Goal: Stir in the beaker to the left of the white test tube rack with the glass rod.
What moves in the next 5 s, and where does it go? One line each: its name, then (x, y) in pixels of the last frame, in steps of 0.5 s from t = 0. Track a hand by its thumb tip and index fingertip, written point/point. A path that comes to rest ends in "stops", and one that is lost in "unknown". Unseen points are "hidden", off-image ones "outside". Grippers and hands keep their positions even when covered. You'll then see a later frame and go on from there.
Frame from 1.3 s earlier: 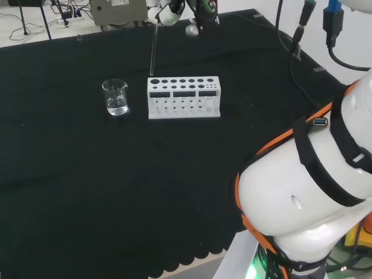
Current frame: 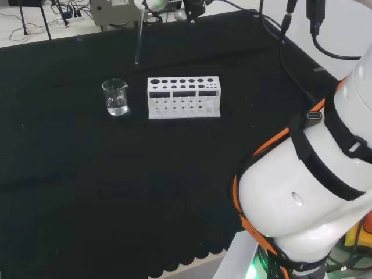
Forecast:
glass rod: (140, 31) (132, 35) (124, 41) (119, 49) (116, 58) (114, 66) (113, 72) (114, 76) (120, 73) (122, 76) (112, 78)
five-fingered robot hand: (146, 6)/(139, 5) (137, 11)/(131, 9) (129, 17)/(123, 15) (125, 24)/(118, 22) (122, 32)/(116, 30) (119, 39)/(113, 37) (118, 45)/(112, 43) (118, 50)/(112, 48) (123, 47)/(116, 46) (125, 50)/(118, 48) (115, 52)/(108, 50)

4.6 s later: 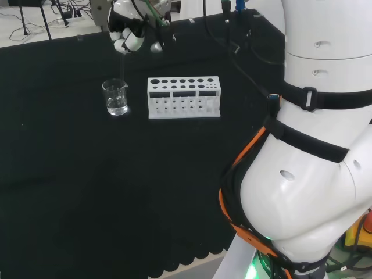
glass rod: (122, 77) (109, 78) (113, 76) (117, 73) (115, 75) (112, 76) (111, 78) (113, 79) (114, 80) (110, 78) (113, 74)
five-fingered robot hand: (125, 51)/(118, 49) (113, 52)/(106, 51) (117, 50)/(110, 48) (121, 47)/(115, 45) (119, 49)/(112, 47) (116, 50)/(110, 49) (115, 52)/(108, 50) (116, 53)/(109, 51) (118, 54)/(111, 52) (113, 52)/(106, 51) (116, 48)/(110, 47)

